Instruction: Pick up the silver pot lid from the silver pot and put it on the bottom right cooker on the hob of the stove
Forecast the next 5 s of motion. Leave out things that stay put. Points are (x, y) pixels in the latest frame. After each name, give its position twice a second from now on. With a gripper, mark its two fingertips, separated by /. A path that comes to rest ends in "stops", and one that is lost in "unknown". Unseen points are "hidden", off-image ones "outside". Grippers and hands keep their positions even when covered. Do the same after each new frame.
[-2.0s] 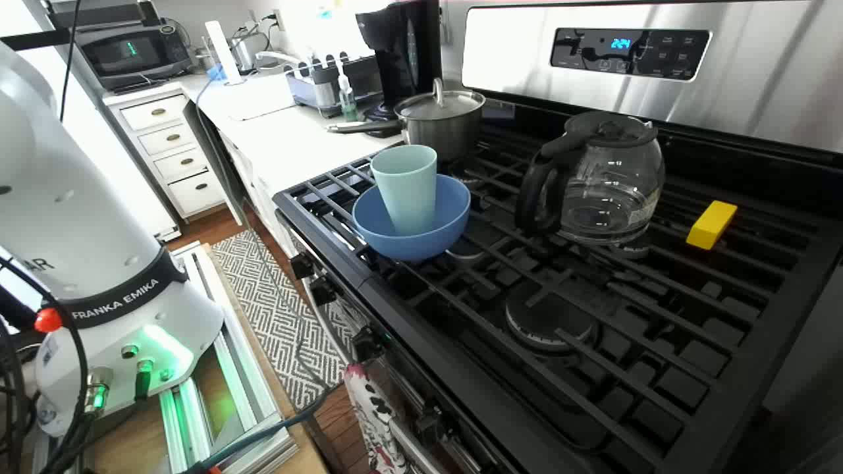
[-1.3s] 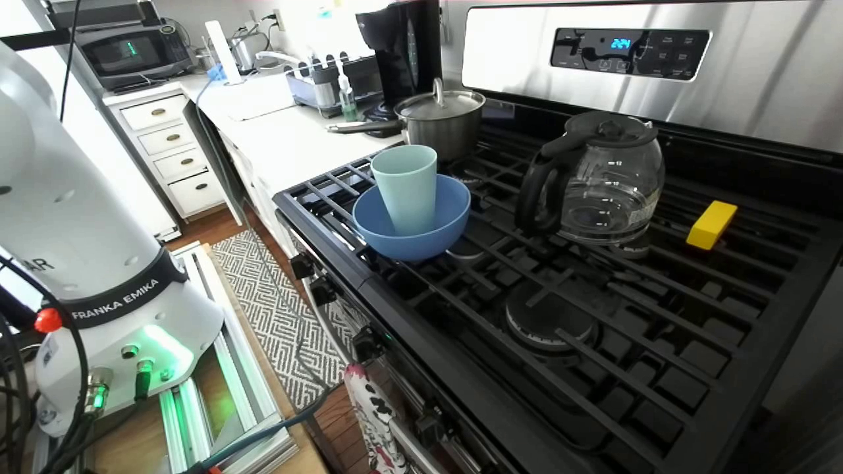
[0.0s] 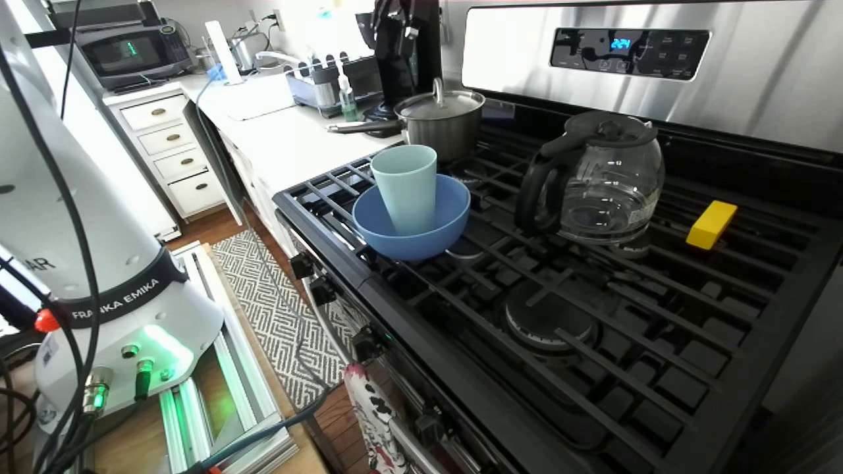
silver pot lid: (440, 103) (440, 103) (440, 103) (440, 103) (440, 103) (440, 103) (440, 103) (439, 100) (439, 97) (422, 90) (406, 82)
gripper: (406, 56)/(383, 59) (421, 62)/(387, 66) (436, 53)/(391, 54) (452, 57)/(408, 61) (464, 68)/(424, 73) (467, 84)/(427, 89) (465, 90)/(434, 94) (447, 95)/(436, 96) (443, 88)/(436, 89) (433, 66)/(427, 67) (412, 60)/(405, 61)

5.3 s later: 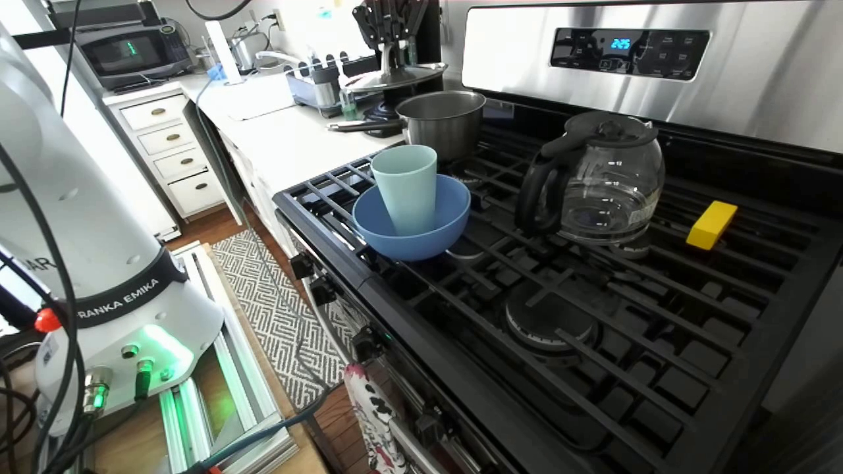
silver pot lid: (395, 76) (409, 58) (425, 62) (441, 68) (458, 99) (476, 152) (497, 205) (540, 263) (582, 321) (605, 329) (607, 340)
gripper: (402, 66)/(395, 67) (418, 46)/(411, 46) (413, 41)/(407, 41) (437, 45)/(432, 43) (480, 83)/(477, 79) (490, 139)/(488, 132) (506, 196)/(503, 188) (556, 295)/(552, 284) (589, 304)/(585, 294) (612, 316)/(609, 306) (614, 328)/(608, 310)

